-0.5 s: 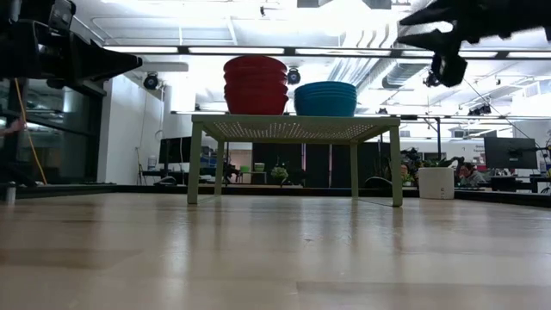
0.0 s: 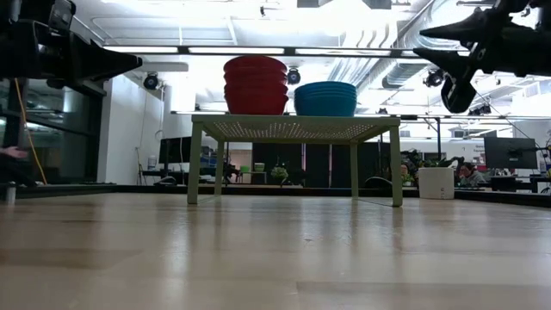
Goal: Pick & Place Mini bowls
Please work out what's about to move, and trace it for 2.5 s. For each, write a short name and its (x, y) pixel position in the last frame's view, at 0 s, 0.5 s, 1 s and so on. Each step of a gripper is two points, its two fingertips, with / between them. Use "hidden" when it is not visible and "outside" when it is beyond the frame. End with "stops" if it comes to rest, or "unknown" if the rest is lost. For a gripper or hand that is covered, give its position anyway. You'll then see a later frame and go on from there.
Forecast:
robot's right gripper: (416, 35)/(412, 49) (427, 32)/(421, 46) (427, 61)/(422, 75) stops

